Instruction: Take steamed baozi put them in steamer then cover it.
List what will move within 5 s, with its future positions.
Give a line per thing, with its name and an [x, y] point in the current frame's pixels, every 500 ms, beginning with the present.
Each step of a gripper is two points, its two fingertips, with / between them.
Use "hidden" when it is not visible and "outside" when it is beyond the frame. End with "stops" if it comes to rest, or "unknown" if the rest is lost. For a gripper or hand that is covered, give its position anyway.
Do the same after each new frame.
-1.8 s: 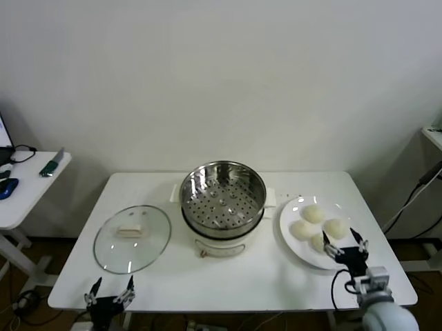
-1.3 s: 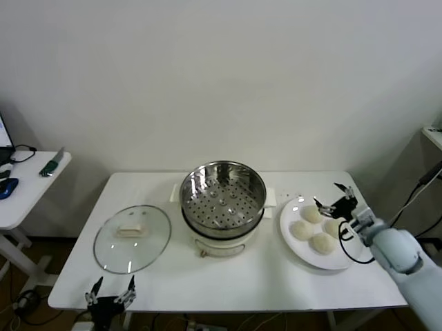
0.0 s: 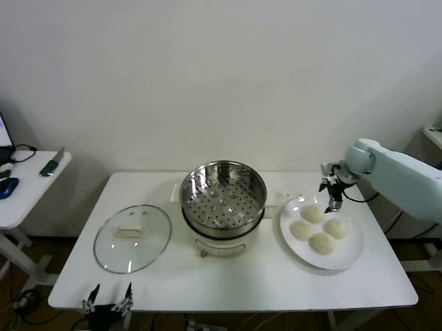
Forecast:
white baozi: [314, 214] [313, 214] [312, 214] [311, 211] [304, 193] [276, 159] [234, 165] [227, 176] [226, 181] [225, 184] [224, 186]
robot's left gripper: [99, 283]/[130, 280] [96, 286]/[127, 284] [96, 288]/[126, 285] [95, 289]/[126, 285] stops
robot's right gripper: [323, 192]/[327, 214] [319, 199]/[323, 219] [317, 203]/[321, 222] [316, 205]/[319, 221] [311, 185]/[316, 202] [270, 147]/[283, 163] [222, 158]/[242, 167] [221, 171]/[239, 178] [220, 179]/[238, 186] [215, 176]/[237, 185] [246, 155]/[266, 171]

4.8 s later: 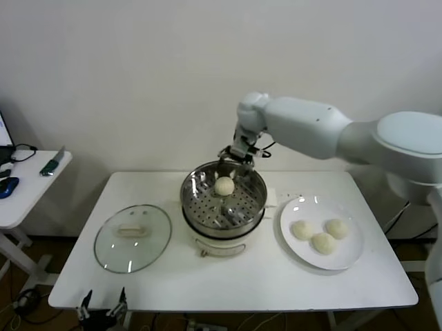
white baozi: [302, 230] [302, 230] [302, 230] [302, 230] [302, 230] [300, 227] [297, 210] [274, 175] [230, 172] [209, 189] [203, 199]
robot's right gripper: [226, 164]/[248, 176] [282, 163]/[296, 184] [310, 195]/[318, 218] [308, 212]/[314, 234] [305, 219]/[310, 241] [303, 221]/[307, 240] [299, 203]/[302, 222] [274, 163]/[279, 183] [227, 162]/[233, 183] [208, 181]/[214, 200] [204, 189]/[209, 208]

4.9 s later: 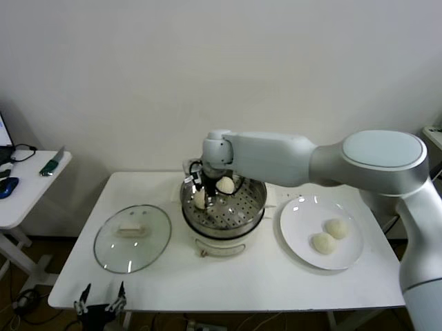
white baozi: [323, 243] [323, 243] [323, 243] [323, 243] [323, 243] [323, 243] [323, 243] [323, 242] [320, 231] [295, 189] [251, 175]
robot's right gripper: [204, 189]/[209, 208] [205, 185]/[212, 208] [240, 168]/[247, 191] [298, 189]/[305, 214] [322, 211]/[330, 236] [329, 226]/[337, 250] [325, 233]/[331, 257] [324, 232]/[330, 255] [323, 231]/[328, 248] [297, 182]/[306, 198] [236, 166]/[255, 179]

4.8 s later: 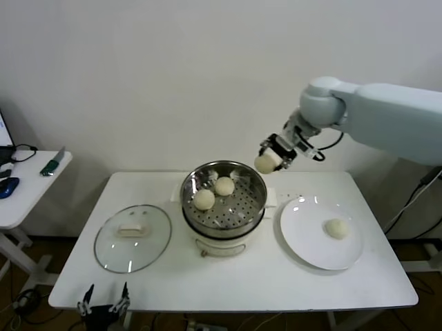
white baozi: [267, 163] [227, 193] [224, 211] [222, 218] stops
robot's left gripper: [93, 283]/[125, 280] [91, 284]/[123, 281] [89, 285]/[121, 282] [88, 285]/[121, 282] [89, 286]/[122, 282] [90, 284]/[123, 281] [90, 281]/[122, 278] [89, 286]/[122, 283] [87, 290]/[120, 287] stops
robot's right gripper: [261, 158]/[275, 172] [219, 190]/[239, 198] [218, 210]/[238, 215] [215, 218]/[234, 223] [212, 212]/[238, 219] [240, 175]/[263, 191] [304, 171]/[317, 195] [334, 198]/[344, 221] [336, 212]/[345, 234] [334, 217]/[343, 239] [336, 219]/[343, 237]

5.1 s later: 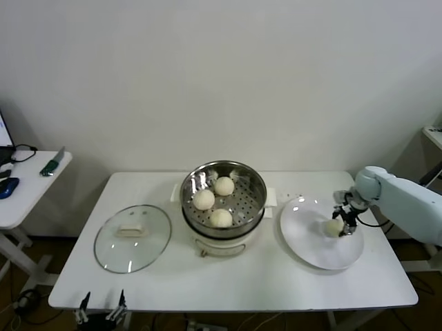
white baozi: [336, 228] [330, 209] [297, 175] [256, 172] [251, 183] [247, 194] [244, 201] stops
robot's left gripper: [89, 291]/[121, 288] [90, 290]/[123, 286] [91, 289]/[124, 286] [89, 290]/[122, 287] [90, 290]/[123, 287] [90, 290]/[122, 287] [89, 289]/[122, 285] [87, 282]/[120, 279] [86, 273]/[119, 271] [84, 271]/[118, 271] [79, 262]/[114, 263]
robot's right gripper: [336, 220]/[342, 237] [333, 204]/[339, 221] [294, 163]/[300, 181] [251, 165]/[258, 184] [245, 185]/[251, 203] [245, 191]/[252, 209] [242, 178]/[248, 201] [235, 130]/[227, 153] [291, 120]/[272, 137] [333, 152]/[309, 162] [348, 202]/[322, 205]

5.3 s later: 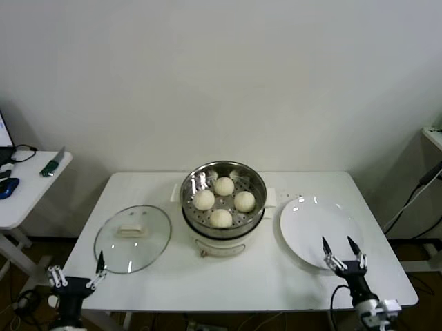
glass lid with white handle: [133, 239] [133, 239] [133, 239] [133, 239] [133, 239] [133, 239] [132, 238] [132, 235] [126, 228] [117, 211] [117, 194]
robot's left gripper: [65, 248]/[102, 252] [81, 231]/[107, 243] [102, 232]/[117, 246] [118, 227]/[128, 241] [123, 219]/[132, 233] [122, 213]/[130, 226] [127, 218]/[131, 225] [128, 220]/[129, 221] [125, 211]/[126, 212] [109, 193]/[109, 194] [109, 170]/[110, 172]
robot's right gripper: [348, 236]/[323, 236] [344, 267]/[318, 264] [340, 272]/[314, 269] [345, 271]/[318, 268] [350, 271]/[323, 267] [350, 271]/[323, 267] [349, 272]/[321, 268] [345, 272]/[318, 269] stops

